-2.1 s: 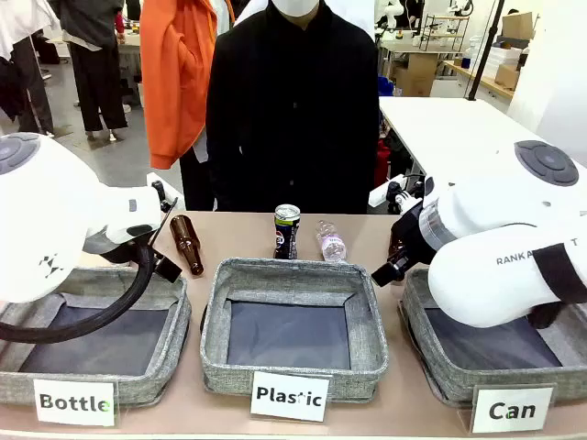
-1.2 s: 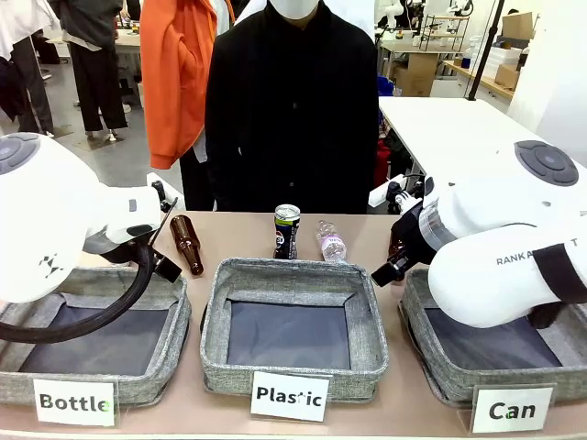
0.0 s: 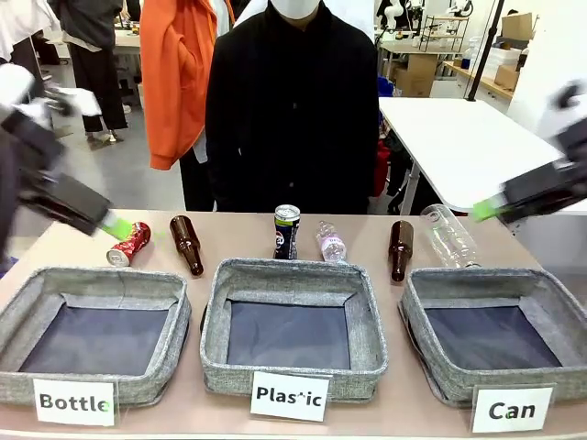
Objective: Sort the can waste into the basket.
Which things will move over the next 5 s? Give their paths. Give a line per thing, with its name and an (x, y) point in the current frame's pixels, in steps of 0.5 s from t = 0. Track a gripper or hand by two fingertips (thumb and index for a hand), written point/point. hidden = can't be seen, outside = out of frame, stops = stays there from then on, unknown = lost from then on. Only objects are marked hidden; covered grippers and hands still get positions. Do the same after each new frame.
large clear plastic bottle: (450, 238) (450, 238) (451, 239) (451, 239) (451, 239) (396, 235) (333, 247) (292, 325) (289, 331) stops
hand on the right: outside outside outside outside (422, 225)/(456, 220) (383, 214)/(410, 214) (337, 216)/(354, 224) (304, 281)/(305, 297) (353, 191)/(354, 198) outside outside
robot's left gripper: (118, 232)/(90, 228) outside outside outside (27, 194)/outside (80, 193)/(43, 203) (90, 206)/(50, 212) (121, 219)/(84, 223) (145, 236)/(108, 236) (152, 244)/(116, 244) (145, 246)/(125, 246)
robot's right gripper: (515, 218)/(491, 208) outside outside outside stops

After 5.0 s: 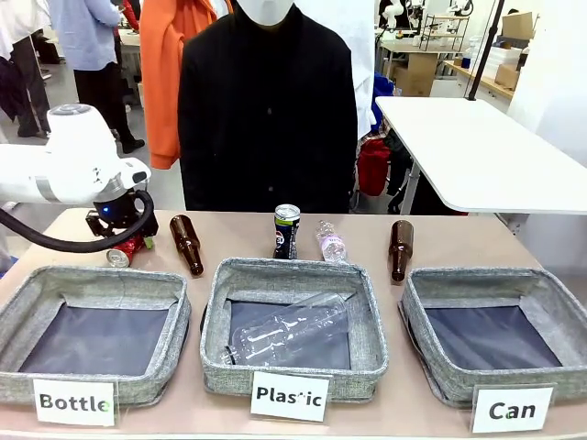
crushed red can: (129, 244) (124, 244) (110, 226) (43, 232) (15, 267) (141, 249) (268, 231) (445, 239) (501, 261) (512, 290) (497, 317)
brown glass bottle: (186, 243) (186, 243) (186, 243) (186, 243) (186, 243) (185, 230) (184, 217) (157, 238) (133, 302) (125, 327) (126, 325)
hand on the left: outside outside outside (240, 212)/(231, 216) (217, 195)/(207, 203) (207, 200)/(189, 208) (196, 204)/(171, 213) (170, 227)/(140, 236) (149, 286)/(117, 307) (150, 264)/(125, 282) (162, 203)/(147, 210)
robot's left gripper: (145, 246)/(125, 246) (141, 248)/(126, 248) (127, 231)/(114, 232) (65, 246)/(54, 245) (32, 283)/(27, 277) (68, 262)/(64, 255) (231, 252)/(228, 238) (499, 248)/(491, 230) (529, 294)/(522, 277) (539, 290)/(527, 260) (546, 282)/(525, 235)

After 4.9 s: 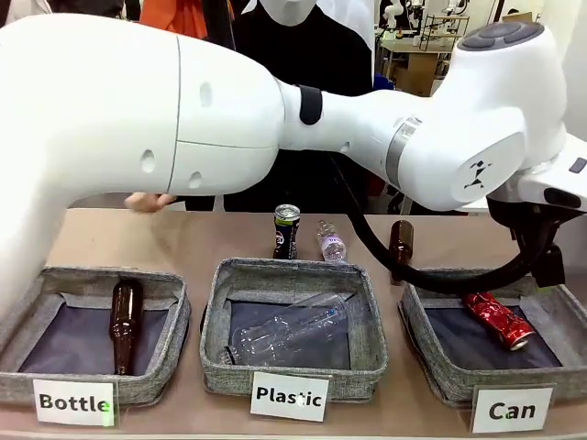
brown glass bottle: (401, 248) (401, 248) (401, 248) (401, 248) (401, 248) (401, 248) (360, 209) (318, 170) (257, 169) (197, 214) (150, 299)
hand on the left: (162, 203)/(147, 210) outside outside outside outside (243, 212)/(235, 216) (269, 186)/(267, 199) (296, 159)/(299, 182) (269, 160)/(269, 188) (212, 201)/(199, 227) (171, 283)/(133, 298)
hand on the right: outside outside outside outside (327, 202)/(334, 203) (382, 225)/(397, 223) (354, 192)/(362, 201) (326, 160)/(327, 179) (294, 162)/(290, 177) (285, 173)/(281, 182) (284, 174)/(281, 184)
robot's left gripper: (546, 287)/(526, 240) (465, 276)/(443, 236) (290, 228)/(275, 206) (60, 226)/(65, 238) outside outside/(9, 230) outside/(6, 231) outside/(6, 231) outside/(6, 231) outside/(3, 230) outside
robot's right gripper: outside outside outside (528, 273)/(539, 227) (513, 267)/(526, 217) (515, 268)/(528, 218) (515, 268)/(528, 218) (508, 254)/(514, 211) (450, 239)/(428, 221) (451, 237)/(429, 219) (383, 220)/(376, 228)

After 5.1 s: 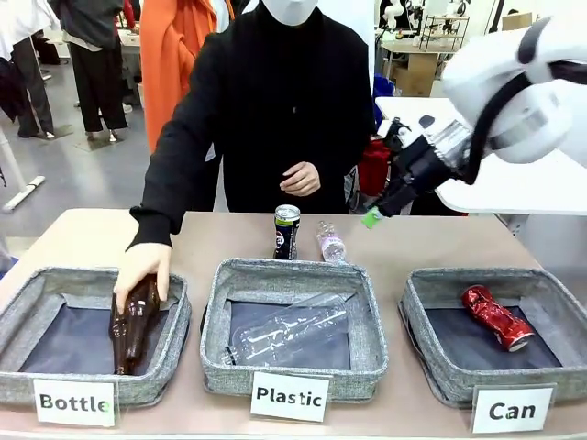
brown glass bottle: (123, 326) (109, 327) stops
brown glass bottle: (140, 316) (149, 330) stops
small plastic bottle with pink label and blue cap: (332, 245) (332, 245) (332, 245) (332, 245) (332, 245) (332, 245) (332, 245) (332, 245) (324, 241) (316, 236) (298, 248)
hand on the left: (163, 299)/(120, 313) (174, 293)/(140, 308) (205, 181)/(193, 191) outside outside outside outside outside outside outside outside
hand on the right: (283, 174)/(281, 184) (279, 175)/(277, 187) (271, 176)/(267, 186) (263, 176)/(258, 187) (257, 176)/(251, 187) (260, 175)/(255, 186) (279, 175)/(274, 185) (305, 184)/(305, 192) (307, 194)/(309, 201) (309, 203)/(312, 211) (301, 222)/(302, 233)
robot's right gripper: (367, 211)/(362, 223) (338, 202)/(336, 217) (341, 198)/(355, 226) (342, 201)/(344, 226) (322, 216)/(326, 239) (317, 216)/(320, 239) (303, 222)/(303, 244) (302, 222)/(301, 244) (321, 217)/(318, 240) (468, 212)/(450, 227) (502, 213)/(481, 223)

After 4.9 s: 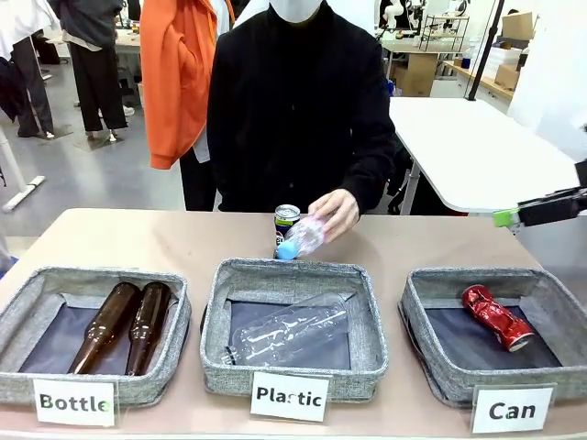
small plastic bottle with pink label and blue cap: (309, 233) (251, 307) (258, 315) stops
hand on the right: (310, 211)/(315, 218) (266, 267)/(254, 294) (278, 244)/(273, 256) (340, 206)/(346, 209) outside outside outside outside outside outside outside
robot's right gripper: (513, 212)/(491, 221) (504, 225)/(488, 224) (562, 222)/(550, 203) (548, 208)/(537, 190) (414, 185)/(401, 196) (359, 198)/(355, 217) (344, 211)/(342, 231) (307, 233)/(307, 253) (288, 240)/(288, 258) (278, 234)/(279, 251) (271, 237)/(271, 241)

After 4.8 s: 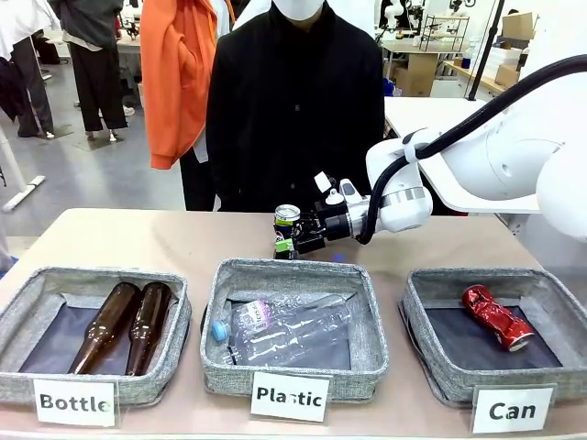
black Pepsi can: (286, 234) (285, 233) (293, 225) (341, 191) (435, 223) (478, 261) (504, 285) (491, 321) (481, 347) stops
robot's right gripper: (273, 234)/(274, 245) (272, 235)/(272, 241) (274, 231)/(274, 237) (322, 205)/(322, 205) (420, 255)/(420, 255) (494, 311)/(494, 311) (492, 302)/(500, 319) (491, 303)/(499, 320) (478, 288)/(480, 300) (481, 236)/(478, 226) (496, 212)/(502, 195)

